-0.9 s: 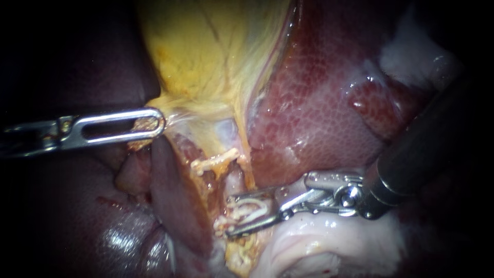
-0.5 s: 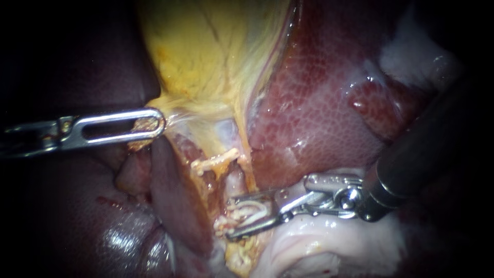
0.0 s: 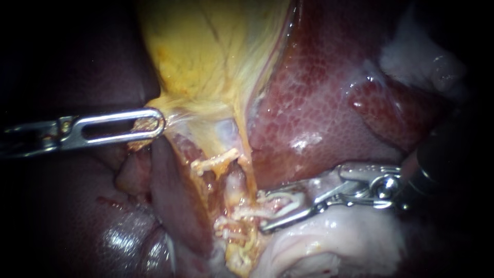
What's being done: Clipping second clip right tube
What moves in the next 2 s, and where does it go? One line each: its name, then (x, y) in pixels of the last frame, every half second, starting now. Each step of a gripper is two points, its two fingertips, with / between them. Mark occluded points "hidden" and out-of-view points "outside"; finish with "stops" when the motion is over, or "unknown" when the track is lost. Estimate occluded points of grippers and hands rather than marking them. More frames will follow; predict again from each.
white surgical clip: (281, 205) (283, 192) (262, 195) (253, 208) (250, 212)
right gripper: (259, 195)/(262, 229) (262, 181)/(264, 215) (241, 184)/(242, 217) (230, 199)/(231, 228) (228, 211)/(230, 220)

